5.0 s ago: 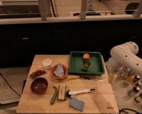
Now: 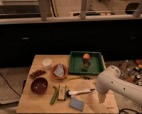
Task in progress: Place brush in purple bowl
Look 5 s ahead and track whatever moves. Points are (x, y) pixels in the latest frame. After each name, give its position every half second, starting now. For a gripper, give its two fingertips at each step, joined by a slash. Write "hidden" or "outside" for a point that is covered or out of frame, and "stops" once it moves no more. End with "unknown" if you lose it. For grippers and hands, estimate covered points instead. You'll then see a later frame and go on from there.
robot's right gripper: (101, 103)/(94, 85) (99, 103)/(93, 86) (98, 103)/(91, 86) (97, 103)/(90, 87) (96, 103)/(89, 87) (95, 103)/(88, 87) (94, 103)/(86, 87) (94, 102)/(85, 88) (93, 102)/(84, 88) (93, 103)/(84, 89) (93, 103)/(83, 89)

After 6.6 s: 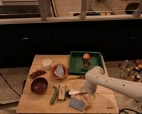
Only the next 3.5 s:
white dish brush: (81, 92) (81, 92) (81, 92) (81, 92) (80, 91) (80, 90) (79, 89) (79, 88)
blue-gray cloth: (77, 104) (77, 104) (77, 104) (77, 105) (79, 106) (80, 107) (82, 109) (83, 110)
robot's right gripper: (92, 104)/(82, 91) (91, 102)/(81, 89) (87, 99)/(82, 92) (85, 95)/(85, 95) (86, 92)/(85, 91) (86, 90)/(86, 89) (86, 89)/(85, 88) (82, 88)/(82, 87)

